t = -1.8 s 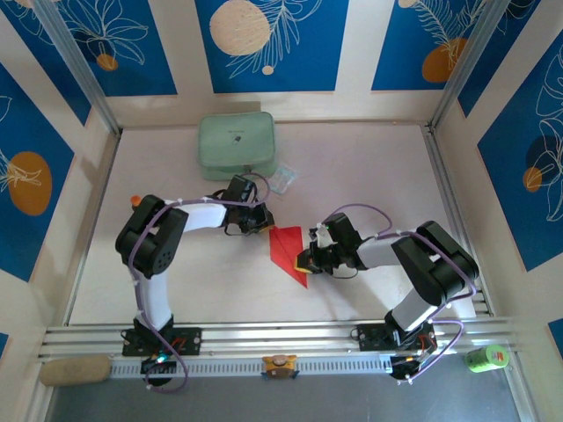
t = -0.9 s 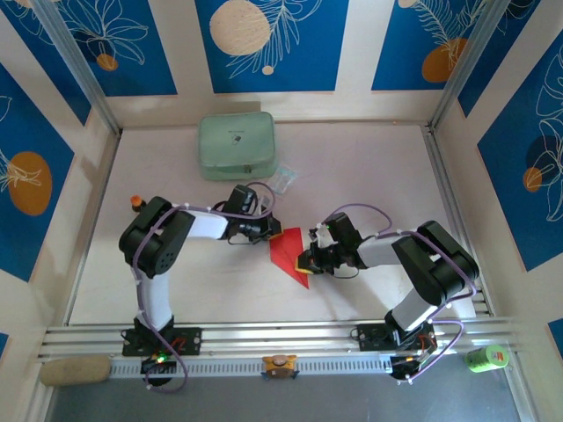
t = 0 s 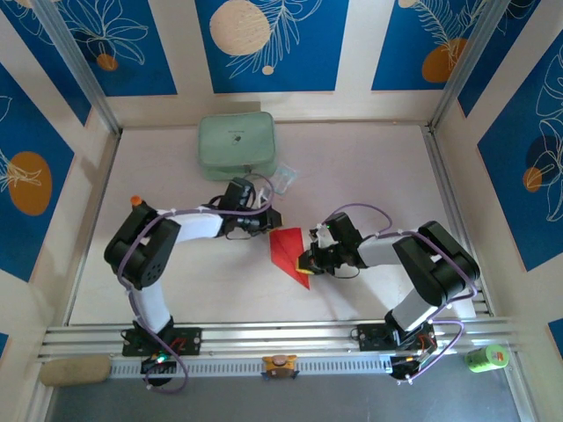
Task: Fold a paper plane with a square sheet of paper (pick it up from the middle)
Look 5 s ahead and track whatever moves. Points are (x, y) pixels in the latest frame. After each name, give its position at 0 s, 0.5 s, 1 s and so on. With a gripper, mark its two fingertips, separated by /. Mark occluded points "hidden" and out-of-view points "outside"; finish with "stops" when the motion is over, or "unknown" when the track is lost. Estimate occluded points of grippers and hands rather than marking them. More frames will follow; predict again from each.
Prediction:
robot's left gripper: (282, 225)/(284, 224) (288, 240)/(289, 240) (288, 240)/(289, 240) (288, 240)/(288, 240) (288, 241)/(289, 241) (288, 241)/(288, 241) (287, 241)/(288, 240) (287, 241)/(288, 240) (287, 241)/(288, 240) (287, 240)/(288, 240) (282, 234)/(286, 231)
robot's right gripper: (298, 268)/(298, 268) (301, 268)/(301, 268) (291, 261)/(291, 261) (302, 276)/(302, 276) (311, 288)/(311, 288) (316, 292)/(319, 293) (309, 284)/(316, 289) (308, 287)/(315, 291) (306, 281)/(312, 285) (305, 276)/(310, 279) (307, 274)/(307, 274)

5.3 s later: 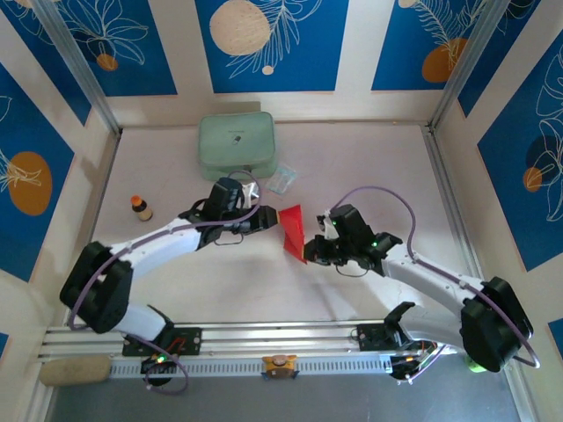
red folded paper: (293, 233) (314, 222) (318, 217) (321, 212) (313, 222) (299, 235) (293, 240) (294, 239) (291, 243) stops
robot's left gripper: (272, 221)/(278, 219) (249, 229)/(256, 227) (245, 233)/(252, 231) (236, 229)/(246, 227) (196, 228)/(225, 221) (181, 238)/(211, 227) (216, 244)/(230, 237) (221, 247)/(232, 240) (224, 248)/(234, 241) (252, 243)/(259, 238) (283, 240)/(288, 238)
robot's right gripper: (304, 255)/(304, 255) (319, 245)/(319, 245) (317, 252)/(318, 252) (327, 242)/(328, 242) (323, 241)/(323, 240) (286, 262)/(296, 257) (298, 246)/(300, 246) (290, 252)/(291, 253) (283, 249)/(285, 251) (308, 241)/(312, 244) (316, 251)/(321, 255)

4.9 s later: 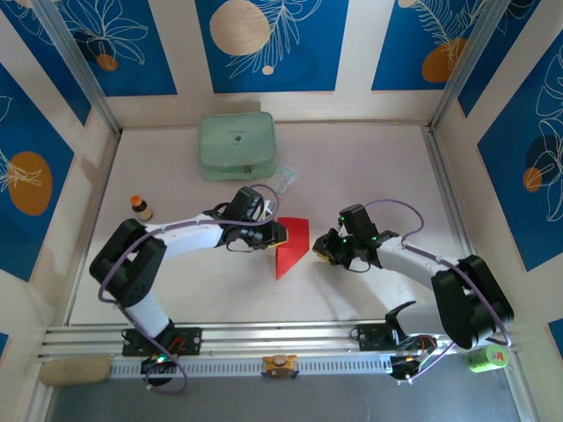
red folded paper: (291, 243) (291, 244) (289, 256) (289, 256) (289, 257) (288, 258) (286, 258) (290, 257) (291, 257) (292, 257) (295, 252)
robot's left gripper: (281, 241)/(286, 239) (289, 237)/(291, 236) (287, 252)/(287, 251) (287, 252)/(287, 252) (286, 252)/(287, 252) (285, 254)/(286, 253) (284, 254)/(286, 253) (282, 251)/(283, 250) (283, 256)/(284, 256) (283, 256)/(284, 256) (278, 246)/(286, 246)
robot's right gripper: (316, 249)/(320, 253) (314, 253)/(321, 259) (308, 252)/(316, 259) (304, 255)/(312, 262) (298, 252)/(305, 258) (298, 247)/(304, 253) (298, 244)/(299, 245) (306, 246)/(306, 246) (303, 247)/(307, 250) (303, 246)/(305, 248) (306, 243)/(306, 243)

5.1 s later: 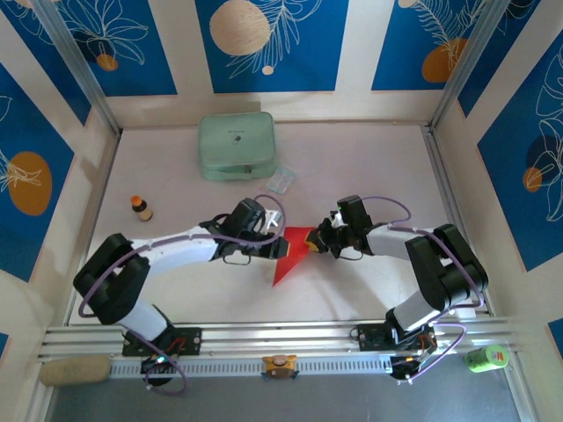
robot's left gripper: (279, 249)/(287, 251) (279, 268)/(289, 276) (279, 266)/(288, 274) (282, 267)/(287, 272) (282, 268)/(285, 272) (282, 269)/(286, 272) (284, 271)/(289, 275) (288, 273)/(290, 275) (291, 273)/(291, 273) (289, 273)/(290, 273) (284, 275)/(285, 275)
robot's right gripper: (307, 241)/(307, 242) (307, 243)/(307, 243) (307, 243)/(307, 243) (307, 243)/(307, 243) (307, 243)/(307, 243) (309, 237)/(313, 243) (321, 240)/(325, 246) (322, 244)/(327, 250) (320, 247)/(324, 252) (312, 249)/(316, 252) (303, 252)/(305, 253)

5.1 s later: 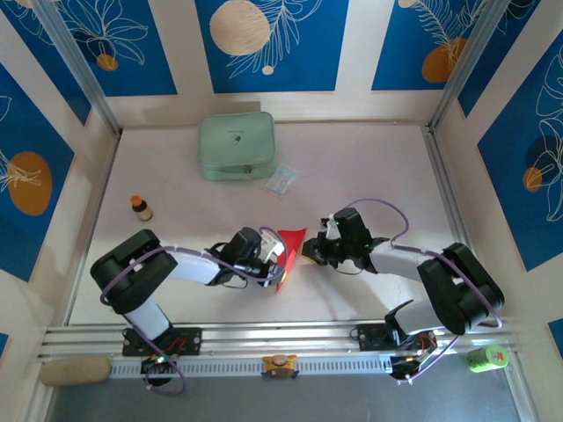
robot's right gripper: (301, 253)/(302, 254) (302, 252)/(303, 253) (297, 252)/(298, 253) (294, 253)/(295, 254) (292, 251)/(293, 251) (292, 250)/(293, 250) (291, 250)/(292, 251) (294, 249)/(295, 250) (289, 251)/(290, 252) stops

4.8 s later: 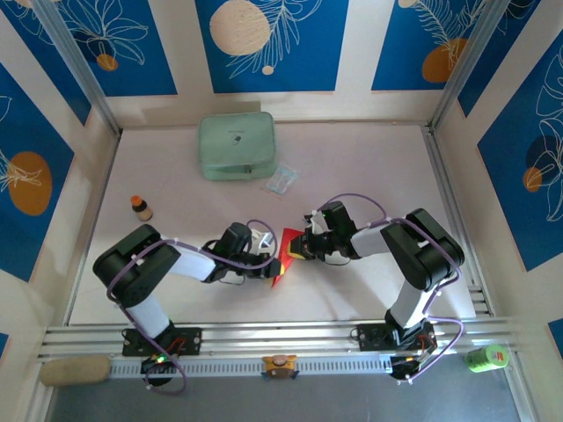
robot's left gripper: (281, 270)/(283, 270) (281, 269)/(282, 269) (280, 268)/(281, 268) (279, 267)/(280, 267) (279, 267)/(279, 267) (277, 268)/(279, 267) (273, 273)/(276, 273) (274, 276)/(275, 276) (273, 278)/(273, 278) (271, 280)/(272, 280) (269, 282)/(271, 282)

